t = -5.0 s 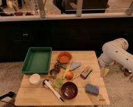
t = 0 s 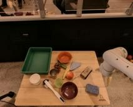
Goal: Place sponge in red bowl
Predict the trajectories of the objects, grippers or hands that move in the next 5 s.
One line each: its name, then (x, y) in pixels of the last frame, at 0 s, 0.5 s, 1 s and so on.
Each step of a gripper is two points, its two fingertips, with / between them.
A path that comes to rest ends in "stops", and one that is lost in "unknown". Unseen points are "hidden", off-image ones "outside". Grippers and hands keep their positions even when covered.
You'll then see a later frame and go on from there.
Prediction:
robot's right gripper: (107, 86)/(97, 72) (106, 88)/(96, 74) (105, 88)/(95, 75) (104, 90)/(93, 77) (103, 92)/(92, 78) (101, 92)/(91, 79) (100, 95)/(96, 79) (98, 96)/(95, 81) (96, 96)/(94, 82) (95, 97)/(94, 83) (94, 93)/(94, 87)

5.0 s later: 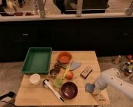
blue sponge: (92, 88) (90, 86) (89, 83) (87, 80) (86, 77) (84, 74) (83, 71) (81, 68) (80, 65) (78, 62) (76, 59)
robot's right gripper: (94, 93)/(94, 87) (94, 90)/(94, 89) (94, 88)/(94, 87) (94, 85)/(94, 84) (93, 82)/(93, 81) (91, 79)/(91, 78) (88, 73)/(87, 72) (86, 69)/(86, 68) (84, 66)/(84, 66) (81, 63)/(81, 62) (78, 60)/(78, 60)

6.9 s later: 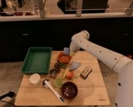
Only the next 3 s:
blue sponge: (68, 51) (69, 48) (69, 49) (69, 51) (69, 53) (68, 56) (68, 55)
robot's right gripper: (71, 53)/(71, 53) (72, 50)/(72, 50) (72, 50)/(72, 50) (72, 52)/(72, 52) (71, 55)/(71, 55) (71, 57)/(70, 57) (70, 56)/(69, 56)

